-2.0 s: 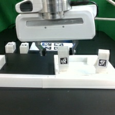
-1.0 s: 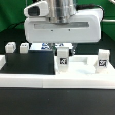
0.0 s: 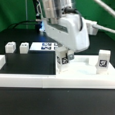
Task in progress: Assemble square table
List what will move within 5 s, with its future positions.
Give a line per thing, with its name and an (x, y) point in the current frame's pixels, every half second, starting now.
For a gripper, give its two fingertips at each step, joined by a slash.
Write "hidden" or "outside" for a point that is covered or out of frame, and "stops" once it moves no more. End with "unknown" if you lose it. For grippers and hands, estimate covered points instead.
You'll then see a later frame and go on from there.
gripper: (65, 55)/(69, 59) (69, 56)/(71, 59) (62, 52)/(78, 55) (57, 54)/(79, 53) (59, 54)/(79, 52) (61, 53)/(72, 53) (57, 53)/(63, 54) (59, 53)/(61, 54) (56, 52)/(72, 54) (53, 55)/(76, 54) (56, 58)/(73, 56)

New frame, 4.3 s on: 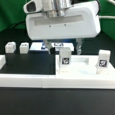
gripper: (55, 54)/(75, 54) (53, 58)/(75, 56) (59, 57)/(69, 57) (60, 56)/(66, 58) (65, 55)/(64, 58) (63, 54)/(67, 60) (59, 56)/(74, 59) (53, 57)/(74, 58) (60, 57)/(68, 59) (63, 56)/(66, 59) (66, 57)/(63, 61)

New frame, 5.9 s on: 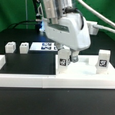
gripper: (63, 55)/(73, 61) (55, 58)/(75, 61) (61, 59)/(70, 61) (63, 59)/(69, 61) (67, 59)/(65, 62) (70, 59)/(63, 63) (72, 58)/(74, 65) (67, 57)/(77, 64) (63, 56)/(82, 59) (54, 58)/(76, 58) (57, 58)/(75, 58)

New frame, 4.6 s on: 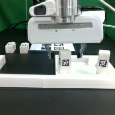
white table leg: (65, 61) (65, 62) (65, 62) (65, 62) (65, 61) (63, 61) (62, 61) stops
white table leg: (103, 62) (103, 62) (103, 62) (103, 62) (103, 62) (102, 62) (101, 62) stops
white square tabletop: (82, 68) (82, 68) (82, 68) (82, 68) (82, 68) (80, 66) (80, 65) (79, 67) stops
gripper: (54, 58)/(77, 58) (59, 58)/(73, 59) (61, 58)/(70, 59) (64, 57)/(70, 60) (68, 58)/(68, 61) (68, 58)/(65, 62) (69, 57)/(63, 61) (70, 56)/(62, 62) (71, 56)/(61, 63) stops

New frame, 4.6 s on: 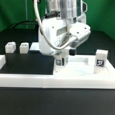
white table leg: (62, 61) (62, 61) (62, 61) (62, 61) (62, 61) (62, 61) (62, 61) (61, 60) (61, 59) (62, 58) (64, 57)
white table leg: (101, 62) (101, 62) (101, 62) (101, 62) (101, 62) (101, 62) (100, 62) (100, 61) (99, 61) (96, 57) (91, 53)
white square tabletop: (79, 67) (79, 67) (79, 67) (79, 67) (79, 67) (79, 67) (79, 67) (78, 66) (78, 66) (74, 65) (68, 63)
gripper: (72, 56)/(61, 64) (72, 56)/(61, 64) (70, 41)/(71, 46) (63, 43)/(74, 48) (59, 46)/(79, 48) (53, 49)/(73, 50) (44, 64)/(63, 66) (48, 66)/(60, 67) (53, 66)/(55, 66) (48, 65)/(50, 65) (44, 65)/(46, 64)

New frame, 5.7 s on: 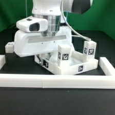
white table leg: (64, 56) (73, 54) (74, 52) (75, 51) (81, 50) (87, 49) (87, 48) (82, 48) (79, 50) (78, 50) (77, 50)
white table leg: (89, 51) (88, 49) (80, 47) (71, 44) (67, 43) (68, 41) (64, 40) (56, 41) (49, 44) (48, 46) (47, 48)
white square tabletop: (66, 62) (65, 61) (59, 60) (57, 61) (61, 62) (65, 61) (66, 60) (64, 62) (65, 63) (65, 64) (65, 65)
gripper: (43, 65)/(45, 64) (47, 65)/(49, 65) (48, 66)/(49, 65) (54, 71)/(54, 70) (56, 72)/(55, 72) (67, 73)/(66, 72) (87, 72)/(85, 72) (85, 72)/(84, 72) (88, 71)/(86, 70) (87, 70)/(84, 69) (85, 70)/(83, 69)

